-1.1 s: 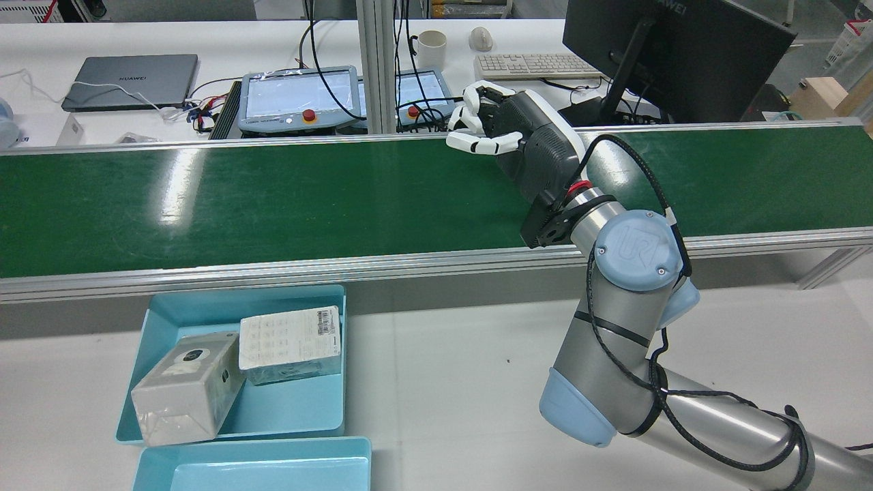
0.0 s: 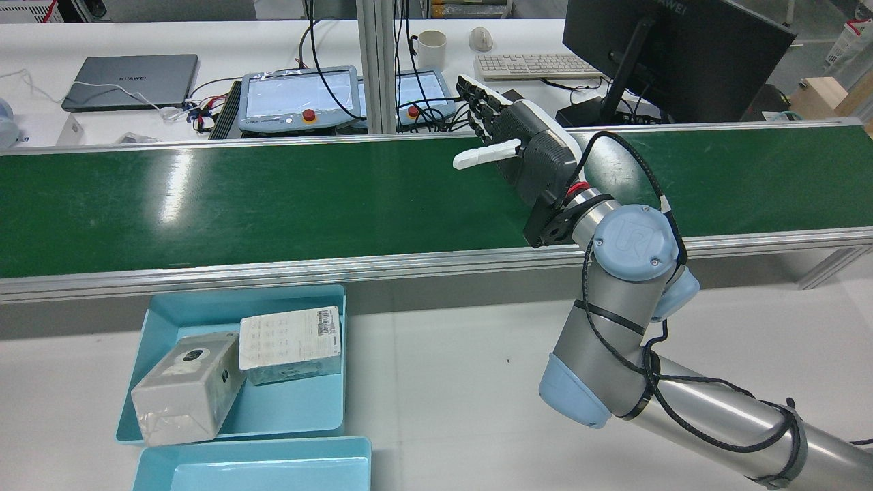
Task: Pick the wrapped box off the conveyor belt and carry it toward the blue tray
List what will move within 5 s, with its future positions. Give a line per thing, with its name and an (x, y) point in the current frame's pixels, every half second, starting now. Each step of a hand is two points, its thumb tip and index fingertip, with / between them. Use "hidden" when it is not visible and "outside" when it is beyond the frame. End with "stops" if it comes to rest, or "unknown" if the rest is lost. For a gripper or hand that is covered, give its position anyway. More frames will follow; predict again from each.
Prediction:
white plastic-wrapped box: hidden hidden hidden hidden (12, 194) (38, 188) (64, 183) (97, 178) (142, 175) (184, 173) (212, 172)
five-fingered robot hand: (456, 164)/(460, 78) (454, 165)/(454, 79) (452, 166)/(448, 79) (450, 166)/(442, 78) (448, 167)/(437, 79) (446, 168)/(436, 81) (443, 170)/(435, 84) (441, 171)/(434, 86) (440, 172)/(433, 88) (437, 175)/(431, 90) (426, 186)/(423, 104)

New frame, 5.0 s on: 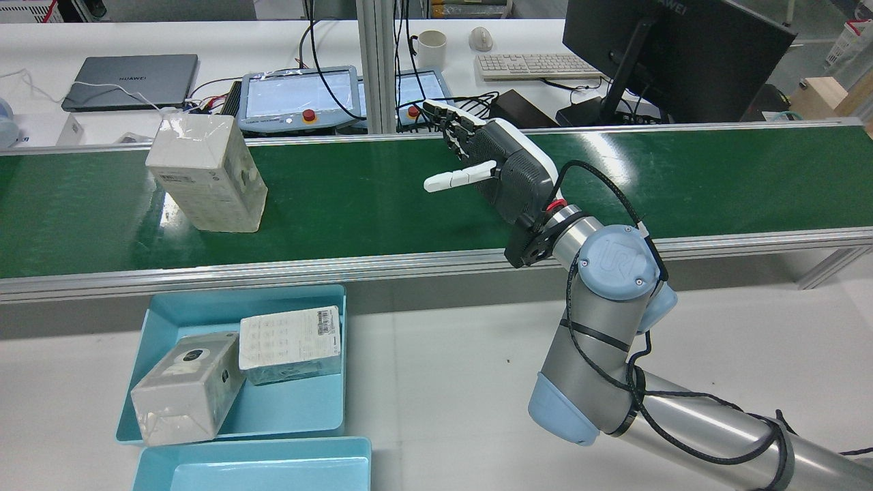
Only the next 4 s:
white plastic-wrapped box: (207, 172) (253, 170) (283, 169) (304, 169) (364, 166) (395, 165) (425, 170) (418, 175) (405, 158)
five-fingered robot hand: (426, 185)/(423, 104) (428, 192)/(422, 106) (429, 192)/(423, 106) (430, 190)/(425, 106) (430, 190)/(426, 107) (424, 194)/(421, 111) (427, 195)/(425, 118) (442, 182)/(419, 110) (432, 146)/(401, 82)

